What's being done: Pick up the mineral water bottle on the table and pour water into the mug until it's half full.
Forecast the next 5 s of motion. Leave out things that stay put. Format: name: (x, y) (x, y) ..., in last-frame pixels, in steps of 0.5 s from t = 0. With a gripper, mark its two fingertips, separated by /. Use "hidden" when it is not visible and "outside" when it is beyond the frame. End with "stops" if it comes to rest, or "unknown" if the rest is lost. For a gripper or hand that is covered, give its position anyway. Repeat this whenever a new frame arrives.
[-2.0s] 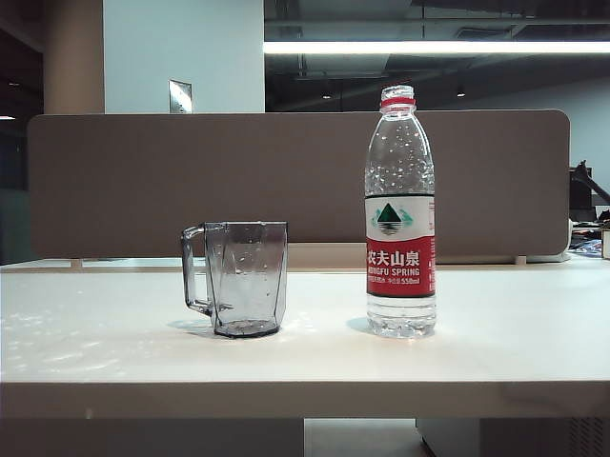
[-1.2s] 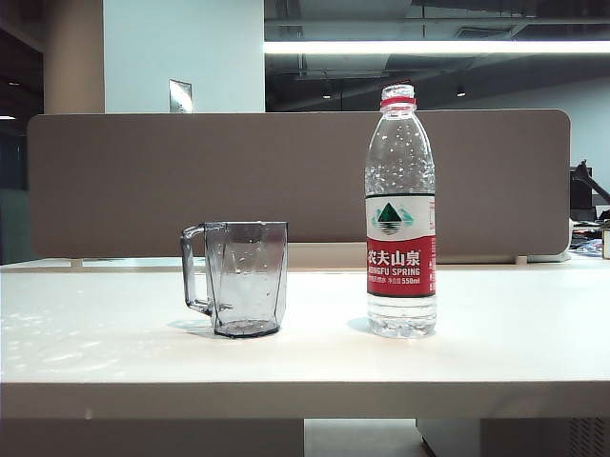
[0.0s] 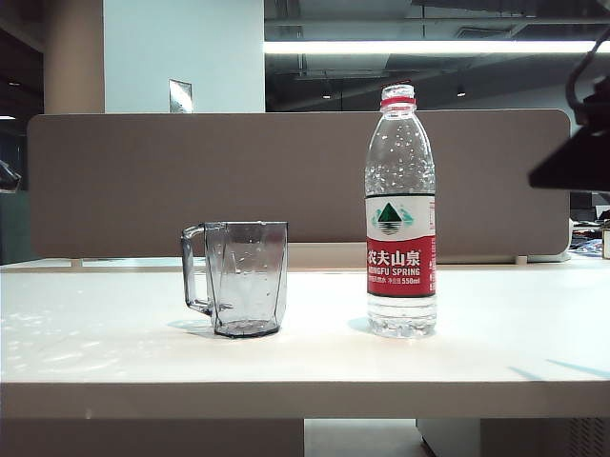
clear water bottle with red label: (400, 215) (400, 215) (400, 215) (400, 215) (388, 216) (381, 215) (378, 213) (378, 210) (382, 206) (377, 199) (372, 189)
robot's right gripper: (538, 165)/(568, 168) (476, 250)/(540, 249) (433, 259)/(497, 259) (378, 255)/(448, 256) (343, 265)/(408, 265) (359, 262)/(400, 262) (365, 262)/(397, 257) (382, 263)/(404, 239) (404, 239)/(415, 207) (405, 226)/(408, 192) (402, 211)/(401, 176)

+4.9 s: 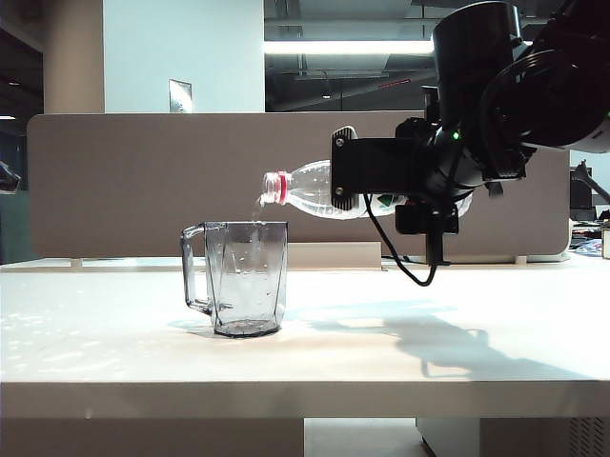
clear water bottle with red label: (373, 189) (371, 184) (371, 182) stops
robot's right gripper: (402, 212)/(401, 178) (401, 203)/(399, 168) (401, 202)/(399, 168) (400, 201)/(399, 167) (400, 196)/(398, 161) stops

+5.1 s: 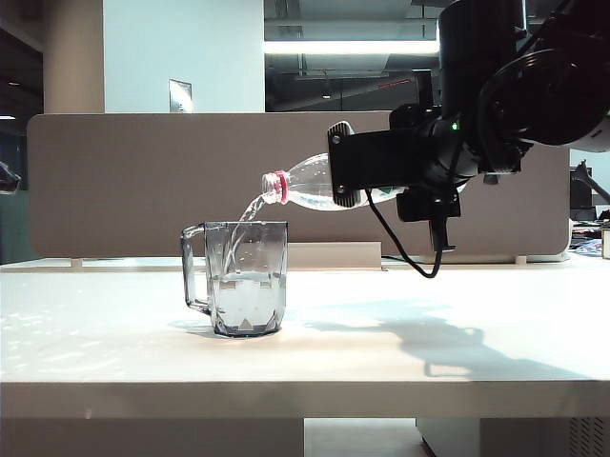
clear water bottle with red label: (370, 177) (368, 171) (367, 147) (382, 181) (391, 208) (381, 215) (373, 216) stops
robot's right gripper: (401, 195)/(397, 161) (399, 194)/(400, 159) (384, 183)/(411, 160) (378, 226)/(415, 225) (370, 255)/(401, 256) (354, 264)/(388, 268) (338, 293)/(407, 295) (355, 296)/(426, 293) (441, 246)/(489, 245) (528, 220)/(529, 220) (570, 308)/(571, 308)

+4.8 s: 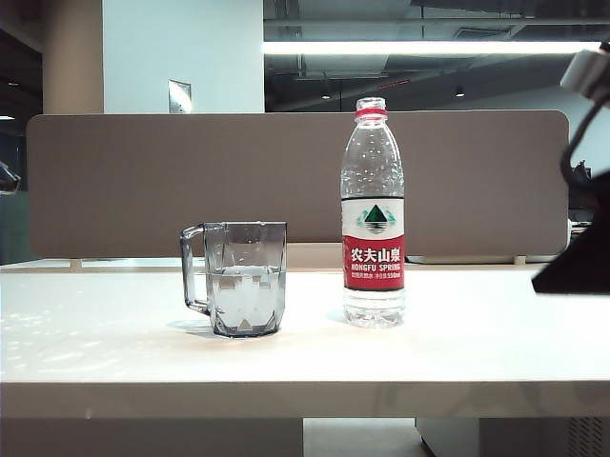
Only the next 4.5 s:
robot's left gripper: (17, 184)/(17, 184) (17, 184)/(17, 184) (17, 184)/(17, 184) (17, 184)/(17, 184) (17, 184)/(17, 184) (17, 185)/(17, 185) outside outside outside outside
robot's right gripper: (542, 272)/(543, 272) outside outside outside outside stops

